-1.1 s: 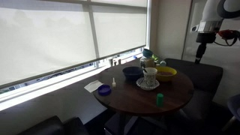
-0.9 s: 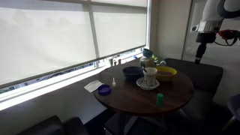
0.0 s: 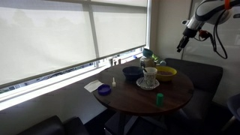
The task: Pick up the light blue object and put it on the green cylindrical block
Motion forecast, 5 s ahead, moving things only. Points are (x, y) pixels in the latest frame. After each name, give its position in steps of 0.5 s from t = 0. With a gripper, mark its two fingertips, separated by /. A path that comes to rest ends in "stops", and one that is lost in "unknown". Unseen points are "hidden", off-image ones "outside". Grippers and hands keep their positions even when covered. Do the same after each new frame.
light blue toy milk carton: (163, 65) (163, 65) (163, 65) (163, 65) (163, 65) (163, 65) (163, 65) (169, 52) (170, 48) (162, 55) (157, 60)
gripper: (178, 49)/(178, 52) (174, 54)/(174, 57) (166, 55)/(164, 58) (166, 57)/(165, 59) (163, 58)/(163, 61) (164, 62)/(164, 65) (164, 63)/(164, 64) (172, 51)/(172, 53) (168, 39)/(172, 41) (159, 48)/(166, 50) (157, 55)/(163, 58)

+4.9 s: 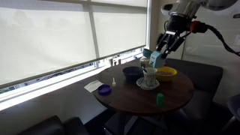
light blue toy milk carton: (157, 60) (161, 65) (167, 76) (167, 82) (165, 84) (164, 86) (163, 87) stops
gripper: (157, 54)/(163, 58) (160, 57)/(166, 61) (167, 72)/(173, 77) (167, 74)/(173, 80) (164, 77)/(170, 83) (163, 80)/(168, 86) (163, 83)/(168, 89) stops

